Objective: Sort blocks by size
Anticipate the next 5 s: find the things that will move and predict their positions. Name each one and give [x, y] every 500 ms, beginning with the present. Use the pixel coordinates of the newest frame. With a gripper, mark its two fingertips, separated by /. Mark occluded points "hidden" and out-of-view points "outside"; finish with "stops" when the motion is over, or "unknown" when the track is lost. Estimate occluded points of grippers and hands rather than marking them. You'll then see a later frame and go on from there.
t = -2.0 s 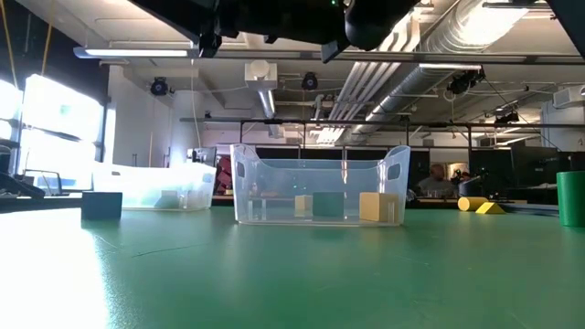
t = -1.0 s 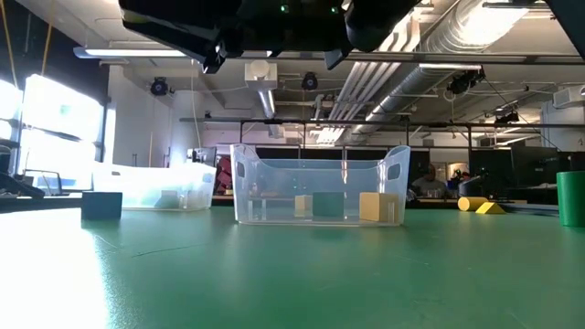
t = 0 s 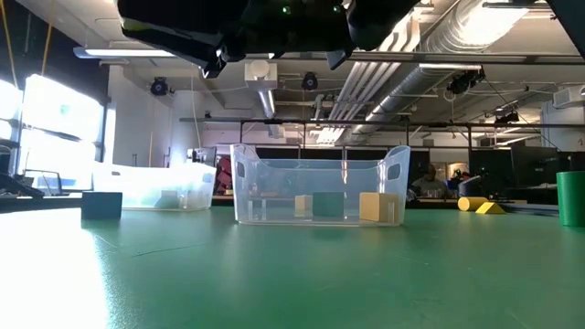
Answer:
robot's left gripper: outside outside outside outside outside outside outside outside outside [77, 7]/outside [165, 34]/[161, 18]
robot's right gripper: [126, 12]/[128, 28] [138, 46]/[140, 68] [144, 56]/[148, 83] [142, 49]/[146, 77] [141, 49]/[146, 77] [142, 50]/[146, 78] [142, 51]/[147, 79] [143, 53]/[147, 81] [155, 78]/[159, 100] [232, 45]/[236, 66] [320, 67]/[324, 85]

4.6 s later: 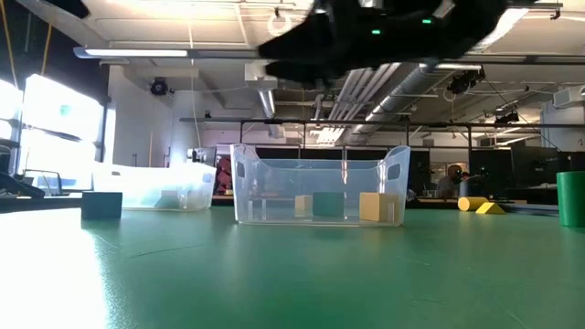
yellow triangular block: [490, 208] [490, 208] [490, 208] [490, 208] [490, 208] [490, 208] [490, 208] [475, 208] [462, 208] [459, 208] [452, 205]
robot's left gripper: [91, 12]/outside [198, 36]/[193, 17] [282, 79]/[284, 65] [275, 78]/[279, 65] [276, 78]/[280, 66] [281, 92]/[285, 81] [282, 87]/[286, 75] stops
robot's right gripper: [259, 50]/[264, 69] [323, 69]/[326, 88] [336, 94]/[343, 105] [372, 63]/[380, 75] [437, 149]/[452, 149] [473, 200]/[491, 194] [481, 212]/[499, 204] [465, 212]/[482, 210] [463, 213]/[466, 209] [468, 213]/[455, 206] [472, 222]/[461, 219]

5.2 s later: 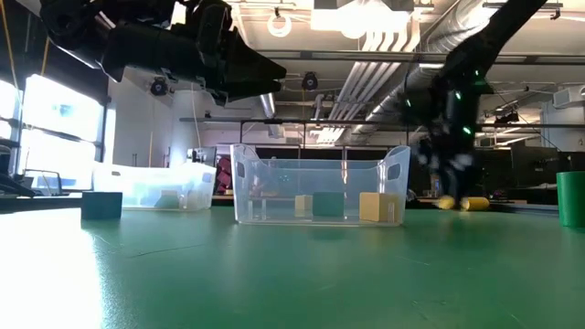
yellow triangular block: [449, 203] [399, 162] [349, 121] [333, 106] [339, 108] [346, 115] [329, 119] [293, 124] [226, 144] [159, 164] [148, 198]
robot's left gripper: [282, 86]/[286, 74] [285, 77]/[284, 75] [334, 61]/[334, 81] [336, 75]/[334, 98] [347, 95]/[346, 109] [350, 104]/[349, 108] [344, 112]/[344, 114] [300, 115]/[300, 116] [207, 140]/[207, 140] [169, 157]/[168, 159] [164, 147]/[163, 154]
robot's right gripper: [452, 208]/[445, 206] [350, 142]/[347, 146] [330, 95]/[324, 102] [332, 91]/[324, 99] [336, 95]/[328, 103] [343, 99]/[333, 114] [345, 91]/[334, 106] [364, 40]/[353, 57] [386, 20]/[368, 39] [388, 20]/[369, 39] [398, 25]/[378, 44]

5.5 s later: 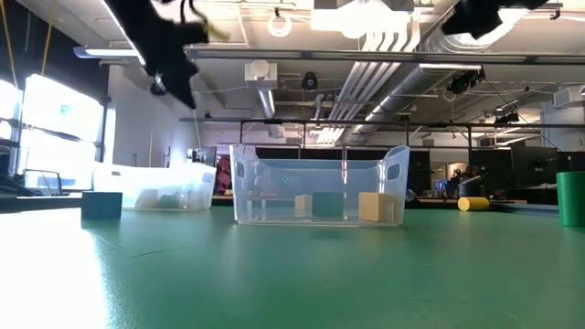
robot's left gripper: [193, 105]/[195, 108] [261, 104]/[263, 105] [346, 43]/[348, 41] [342, 53]/[343, 52] [340, 58]/[341, 57] [336, 66]/[337, 66] stops
robot's right gripper: [468, 9]/[445, 31] [512, 69]/[494, 84] outside outside outside outside/[577, 187] outside outside outside outside [414, 75]/[396, 84]

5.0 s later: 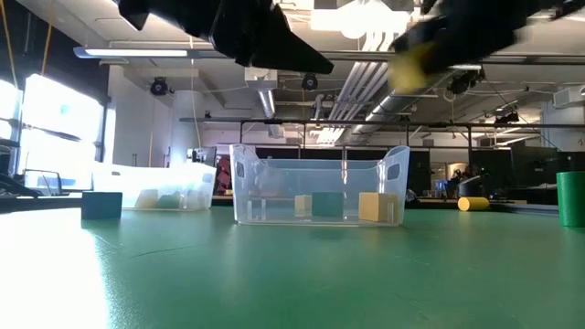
yellow cube: [409, 71] [380, 151] [361, 200] [357, 204] stops
robot's left gripper: [333, 68]/[333, 68] [313, 63]/[314, 64] [309, 70]/[310, 71] [308, 71]/[308, 72] [334, 26]/[335, 22] outside outside outside outside outside outside
robot's right gripper: [414, 75]/[396, 84] [347, 168]/[345, 169] [350, 153]/[346, 155] [418, 92]/[406, 98] [485, 94]/[463, 107] outside outside outside outside outside [480, 65]/[455, 97]

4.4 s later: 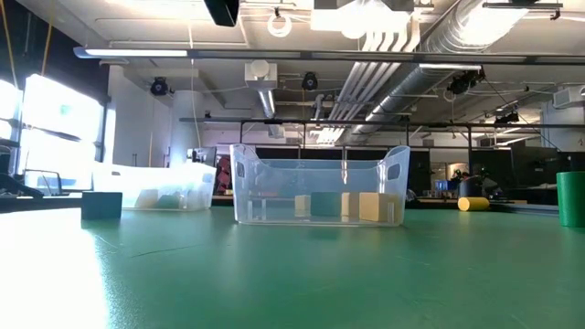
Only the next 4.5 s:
red cylinder: hidden [468, 82] [409, 141] [355, 190] [326, 196] [323, 198] stops
robot's left gripper: outside outside outside outside outside outside outside [329, 58]/[344, 14] [337, 70]/[346, 30] [333, 131]/[338, 106]
robot's right gripper: outside outside/[542, 122] [368, 91]/[361, 114] [342, 184]/[335, 189] [329, 198]/[322, 201] [290, 110]/[291, 123] outside/[495, 27] outside outside/[560, 27] outside/[563, 28]

